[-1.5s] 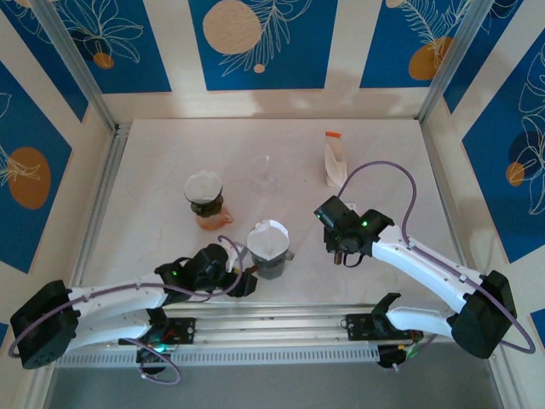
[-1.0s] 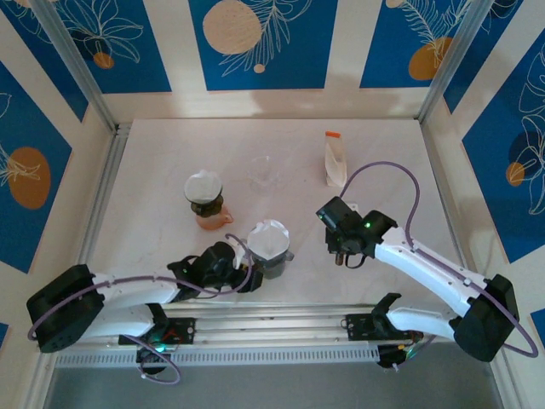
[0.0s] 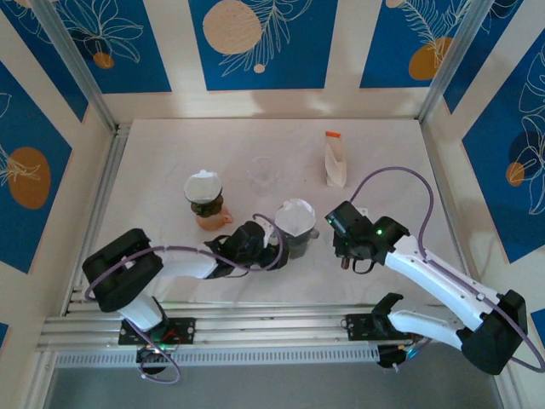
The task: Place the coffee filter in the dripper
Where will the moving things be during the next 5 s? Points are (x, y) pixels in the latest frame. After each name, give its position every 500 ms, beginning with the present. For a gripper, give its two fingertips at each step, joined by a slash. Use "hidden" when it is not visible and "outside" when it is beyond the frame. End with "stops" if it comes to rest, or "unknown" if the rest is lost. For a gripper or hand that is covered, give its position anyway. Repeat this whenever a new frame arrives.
gray carafe with lined dripper: (295, 228) (305, 214) (314, 199) (320, 190) stops
clear glass carafe with wooden handle: (347, 239) (349, 241) (351, 242) (347, 245) (335, 250) (309, 253) (274, 253) (270, 254) stops
robot's left gripper: (274, 248)/(286, 254) (289, 229)/(301, 233) (297, 213)/(310, 216) (291, 213)/(308, 217) (281, 235)/(297, 237) (244, 250)/(263, 251) (217, 261)/(239, 259) (216, 262)/(240, 259) (213, 261)/(238, 258) (207, 263)/(232, 261) (205, 266)/(230, 264)
robot's right gripper: (344, 243)/(351, 244) (349, 246)/(356, 247) (350, 246)/(357, 247) (350, 248)/(357, 249) (342, 254)/(348, 254) (304, 258)/(310, 256) (279, 262)/(284, 259) (276, 270)/(291, 262) (257, 210)/(275, 204) (244, 173)/(258, 170) (245, 179)/(257, 176)

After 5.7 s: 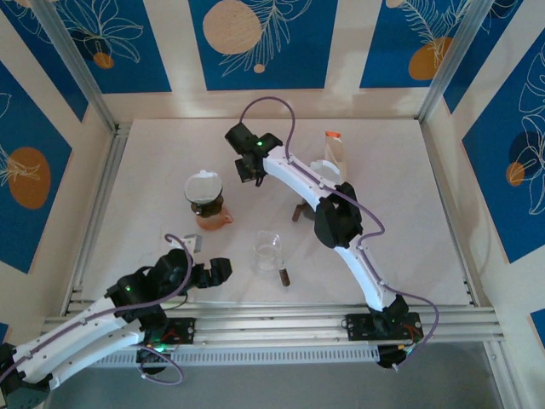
clear dripper: (264, 171) (263, 170) (269, 212) (264, 235) (263, 237) (265, 236) stops
robot's left gripper: (204, 266)/(229, 264) (201, 268)/(227, 265) (197, 264)/(224, 262) (179, 254)/(208, 253) (170, 254)/(200, 252) (170, 254)/(200, 252) (170, 254)/(200, 252) (179, 260)/(208, 257) (185, 262)/(213, 258) (189, 262)/(217, 258) (193, 262)/(222, 258)
robot's right gripper: (253, 172)/(254, 172) (252, 165)/(253, 165) (266, 210)/(268, 209) (261, 241)/(262, 240) (255, 240)/(256, 239) (253, 244)/(256, 239) (245, 250)/(259, 233) (283, 204)/(301, 196) (347, 172)/(359, 175) (343, 162)/(356, 165) (341, 154)/(348, 156)

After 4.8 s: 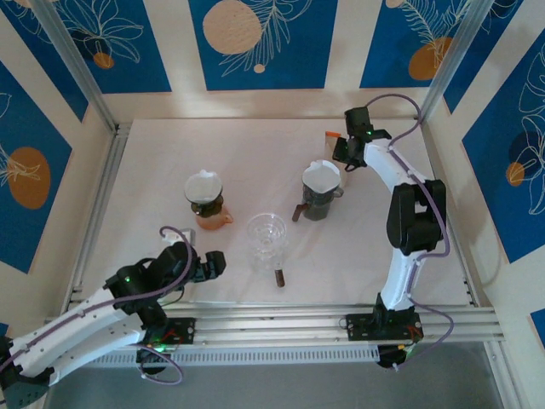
filter box with orange top: (336, 160) (336, 160) (339, 160) (349, 174) (354, 183) stops
robot's right gripper: (340, 155)/(350, 158) (344, 155)/(347, 156) (350, 157)/(351, 158) (365, 166)/(365, 166) (363, 180)/(369, 181) (355, 173)/(363, 174) (350, 181)/(357, 181) (350, 179)/(357, 179) (353, 173)/(362, 174) (357, 177)/(365, 178) (350, 178)/(359, 179)

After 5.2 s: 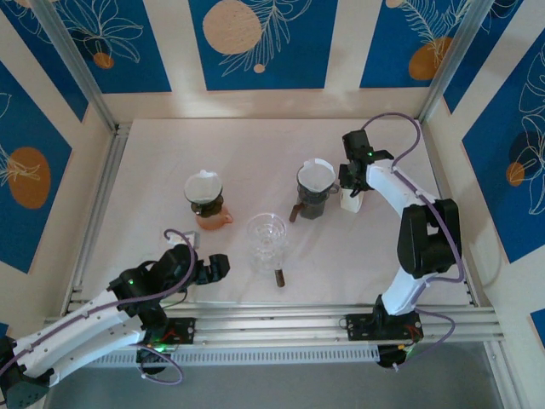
white paper coffee filter: hidden hidden hidden hidden (336, 189) (295, 216) (277, 234) (273, 234) (272, 235) (271, 235) (267, 233)
robot's left gripper: (198, 265)/(225, 261) (198, 265)/(225, 261) (198, 265)/(225, 261) (198, 266)/(226, 261) (199, 265)/(227, 261) (200, 259)/(228, 258) (201, 259)/(228, 258) (202, 260)/(229, 259) (203, 255)/(229, 255) stops
robot's right gripper: (349, 182)/(358, 182) (349, 187)/(354, 187) (355, 179)/(356, 179) (372, 171)/(373, 171) (361, 190)/(362, 191) (295, 223)/(295, 223) (288, 225)/(289, 225) (282, 217)/(290, 220) (286, 210)/(298, 212) (279, 225)/(293, 225) (282, 225)/(283, 224)

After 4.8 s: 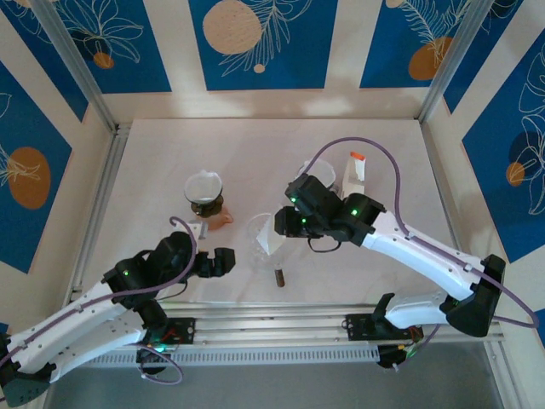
white paper coffee filter: (270, 235) (264, 231) (260, 229) (262, 229) stops
robot's left gripper: (204, 252)/(232, 253) (206, 245)/(233, 245) (220, 233)/(243, 230) (228, 229)/(249, 227) (228, 233)/(249, 230) (230, 232)/(251, 230) (230, 232)/(251, 229) (231, 233)/(249, 230) stops
robot's right gripper: (279, 223)/(289, 224) (281, 217)/(282, 217) (272, 224)/(273, 224) (274, 223)/(275, 223) (277, 224)/(278, 224) (279, 222)/(287, 219) (282, 225)/(284, 224) (282, 225)/(284, 224) (275, 223)/(287, 219) stops

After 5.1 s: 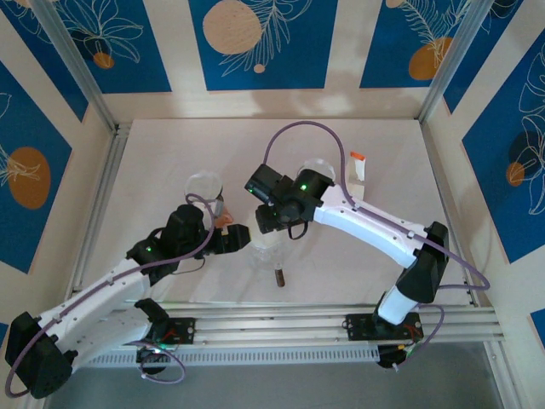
robot's left gripper: (230, 237)/(249, 233) (231, 237)/(250, 233) (231, 237)/(250, 233) (231, 236)/(250, 233) (231, 236)/(250, 233) (231, 236)/(250, 233) (231, 236)/(250, 233) (231, 237)/(251, 233) (230, 229)/(250, 226) (194, 208)/(209, 202) (164, 201)/(165, 201)
robot's right gripper: (267, 222)/(285, 216) (268, 232)/(287, 226) (268, 236)/(286, 230) (267, 238)/(286, 231) (267, 233)/(286, 227) (274, 223)/(294, 217) (285, 225)/(305, 220) (289, 213)/(310, 210) (295, 208)/(317, 205) (300, 212)/(321, 210) (301, 213)/(322, 210)

